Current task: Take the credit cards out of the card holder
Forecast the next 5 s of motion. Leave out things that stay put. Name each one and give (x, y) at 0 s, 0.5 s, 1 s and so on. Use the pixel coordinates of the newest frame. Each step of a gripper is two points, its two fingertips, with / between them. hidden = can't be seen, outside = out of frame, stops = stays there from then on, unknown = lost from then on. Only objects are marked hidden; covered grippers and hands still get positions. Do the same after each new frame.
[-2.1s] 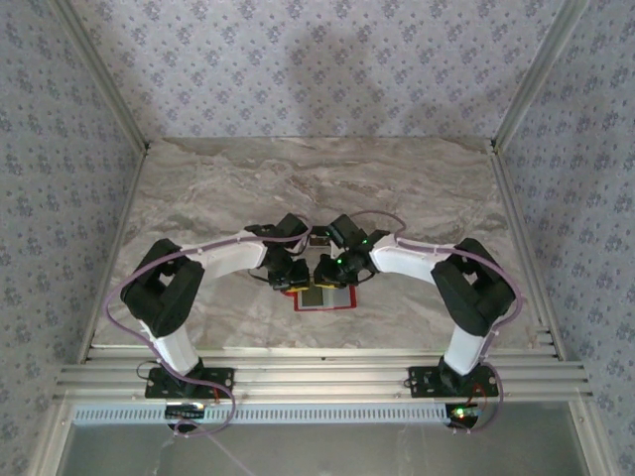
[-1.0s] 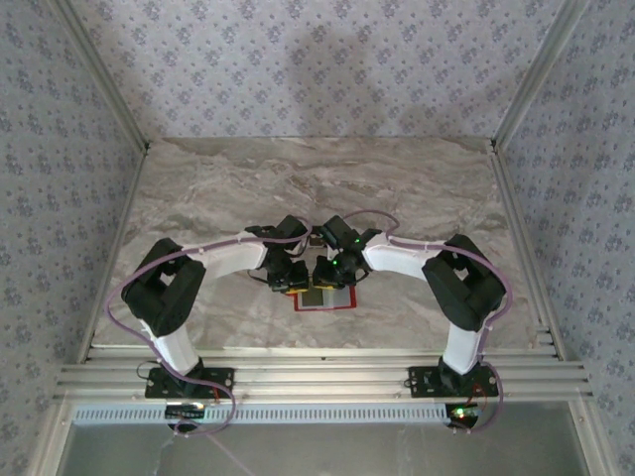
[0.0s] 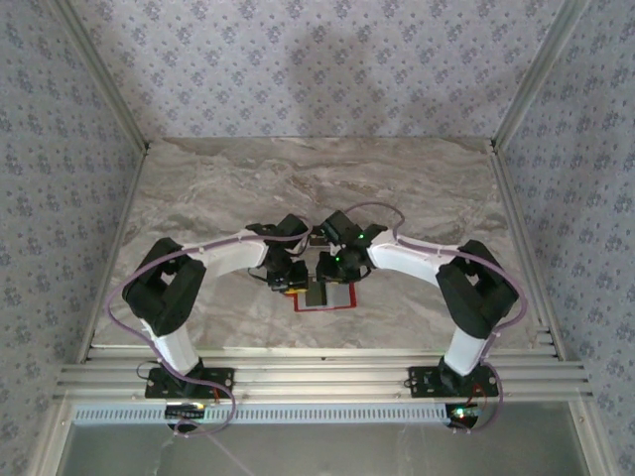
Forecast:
black credit card: (316, 292) (316, 291) (316, 291) (316, 291) (314, 291) (315, 291) (320, 290) (326, 288) (332, 287) (340, 279) (345, 263)
robot's right gripper: (322, 279)/(329, 280) (324, 281)/(330, 283) (321, 284)/(327, 285) (322, 286)/(327, 288) (319, 286)/(323, 288) (322, 286)/(324, 287) (325, 285)/(328, 286) (326, 286)/(326, 286) (340, 281)/(341, 281) (348, 275)/(348, 275) (348, 259)/(348, 259)

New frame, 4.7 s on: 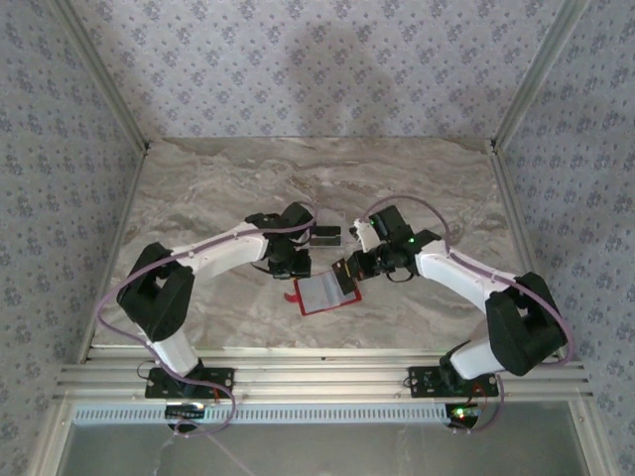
black credit card: (343, 276) (346, 255) (348, 252) (346, 249) (331, 231) stops
robot's left gripper: (298, 277)/(304, 276) (288, 291)/(295, 290) (294, 293)/(300, 292) (297, 284)/(303, 283) (281, 278)/(288, 277) (273, 287)/(281, 285) (272, 288)/(282, 286) (275, 290)/(286, 287) (281, 288)/(292, 286) (291, 269)/(302, 267) (305, 272)/(316, 270)
robot's right gripper: (348, 270)/(349, 270) (348, 251)/(349, 250) (351, 248)/(351, 248) (349, 247)/(350, 246) (331, 228)/(331, 228) (327, 224)/(327, 223) (326, 219)/(326, 219) (326, 228)/(326, 220) (336, 212)/(341, 201) (361, 245)/(370, 244) (357, 283)/(366, 283)

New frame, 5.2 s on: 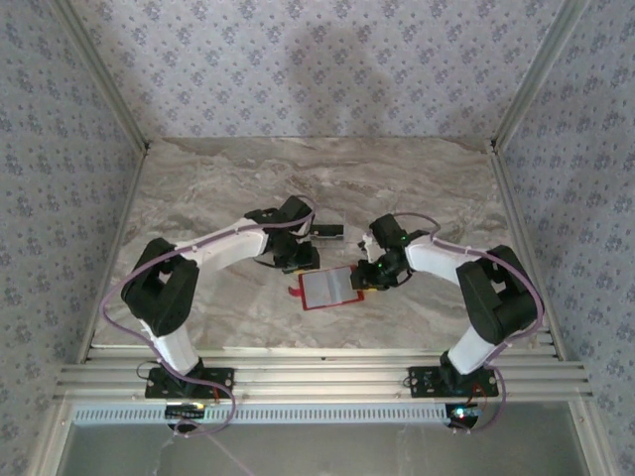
robot's left gripper: (303, 269)/(314, 268) (284, 265)/(295, 262) (257, 271)/(268, 266) (256, 274)/(267, 269) (256, 274)/(267, 269) (257, 274)/(268, 269) (258, 274)/(269, 269) (281, 267)/(293, 264) (302, 275)/(313, 274) (306, 286)/(315, 285) (299, 292)/(305, 291)
robot's right gripper: (353, 288)/(362, 288) (353, 281)/(364, 280) (310, 280)/(320, 278) (296, 285)/(305, 284) (300, 287)/(310, 286) (314, 289)/(326, 286) (326, 286)/(339, 281) (341, 285)/(355, 280) (354, 288)/(367, 286) (350, 282)/(358, 282) (332, 279)/(337, 280)

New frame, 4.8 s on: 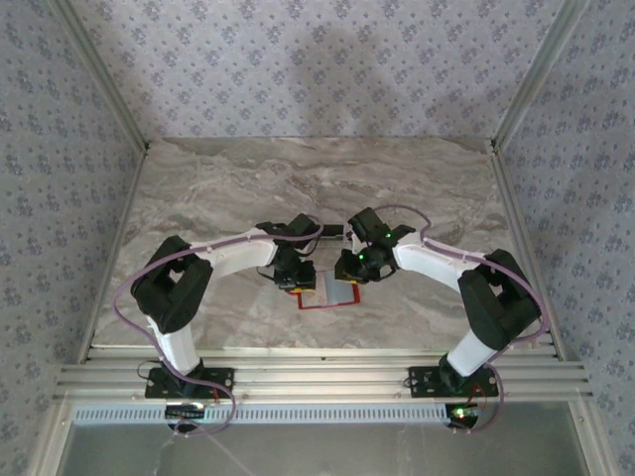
robot's left gripper: (302, 290)/(309, 289) (299, 292)/(305, 291) (299, 292)/(305, 291) (299, 292)/(305, 291) (299, 292)/(305, 291) (299, 292)/(304, 291) (299, 292)/(304, 291) (299, 292)/(304, 291) (299, 292)/(304, 291) (296, 291)/(302, 290) (292, 291)/(297, 291)
robot's right gripper: (338, 278)/(344, 279) (326, 284)/(331, 285) (319, 285)/(324, 287) (321, 285)/(327, 286) (323, 285)/(328, 286) (322, 284)/(326, 285) (321, 285)/(325, 286) (316, 286)/(321, 286) (317, 285)/(325, 286) stops

